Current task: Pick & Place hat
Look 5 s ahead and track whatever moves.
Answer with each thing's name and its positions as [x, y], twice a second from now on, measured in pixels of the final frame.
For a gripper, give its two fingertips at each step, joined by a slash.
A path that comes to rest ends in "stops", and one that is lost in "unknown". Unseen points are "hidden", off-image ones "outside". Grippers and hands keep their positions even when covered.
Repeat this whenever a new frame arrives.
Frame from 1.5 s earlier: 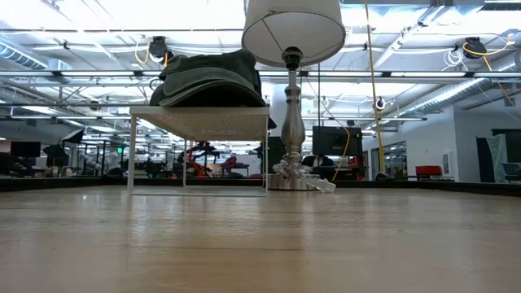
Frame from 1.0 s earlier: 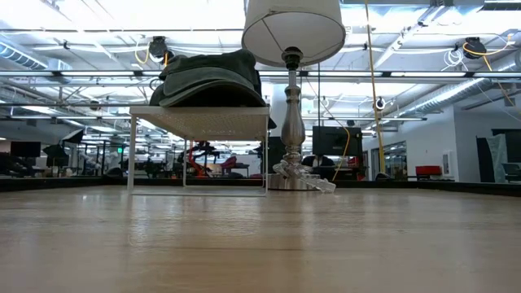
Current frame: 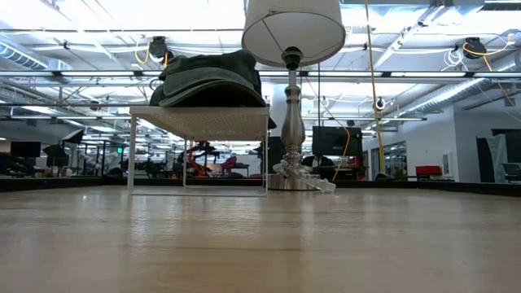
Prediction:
dark green cap: hidden hidden hidden hidden hidden hidden hidden [175, 23] [188, 29] [198, 35] [204, 48]
robot's left gripper: outside outside outside outside outside outside outside outside outside outside [206, 35]/[206, 35]

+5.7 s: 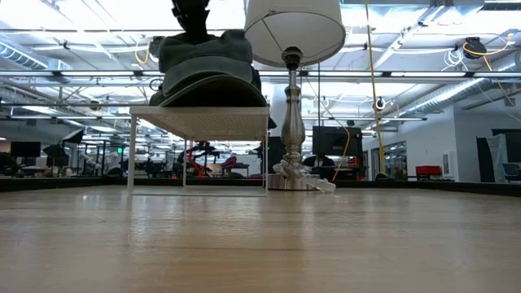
robot's left gripper: [207, 53]/[208, 53] [207, 41]/[209, 39] [193, 4]/outside outside outside [157, 10]/outside [150, 34]/[139, 7] [142, 46]/[122, 16] [134, 36]/[113, 4] [126, 45]/[102, 14] [125, 69]/[102, 34]
robot's right gripper: outside outside outside outside outside [413, 18]/[406, 27] [428, 47]/[421, 55] [442, 54]/[433, 62] [441, 45]/[433, 53] [444, 56]/[436, 63] [441, 65]/[434, 71]

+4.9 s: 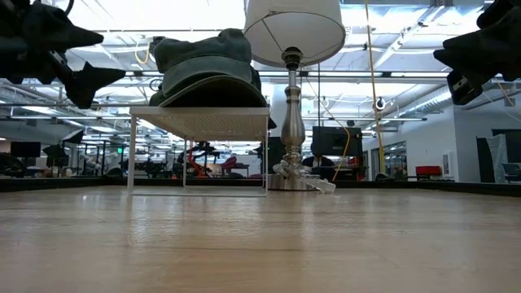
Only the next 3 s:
robot's right gripper: [441, 66]/[434, 72] [439, 31]/[432, 40] stops

